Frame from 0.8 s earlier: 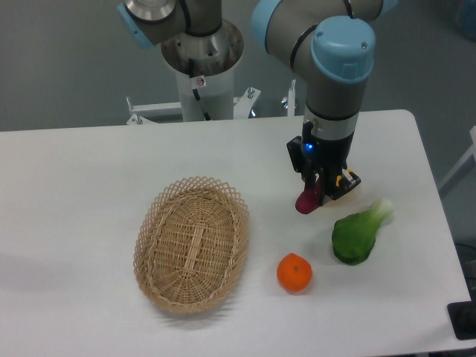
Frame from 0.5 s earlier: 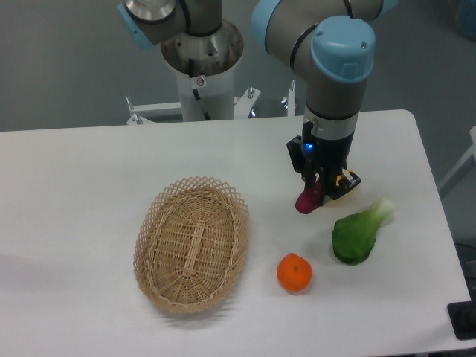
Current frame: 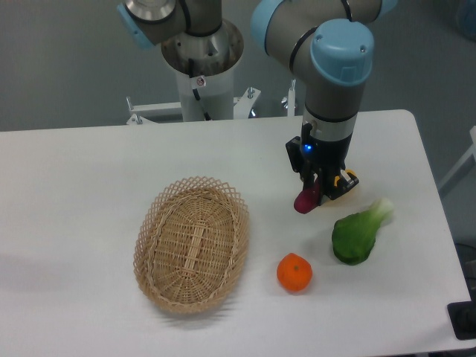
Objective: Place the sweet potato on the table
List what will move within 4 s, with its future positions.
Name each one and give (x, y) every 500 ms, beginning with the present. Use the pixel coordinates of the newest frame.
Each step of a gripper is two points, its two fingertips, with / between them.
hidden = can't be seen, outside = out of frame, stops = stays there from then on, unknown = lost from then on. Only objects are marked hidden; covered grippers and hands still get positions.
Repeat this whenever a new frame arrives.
purple sweet potato: (312, 195) (306, 202) (305, 215) (297, 225) (295, 226) (293, 227) stops
gripper: (320, 202)/(309, 193) (313, 208)/(302, 199) (314, 219)/(304, 212) (305, 230)/(297, 222) (301, 230)/(292, 223) (305, 235)/(287, 219) (326, 236)/(290, 220) (366, 219)/(322, 207) (396, 180)/(351, 164)

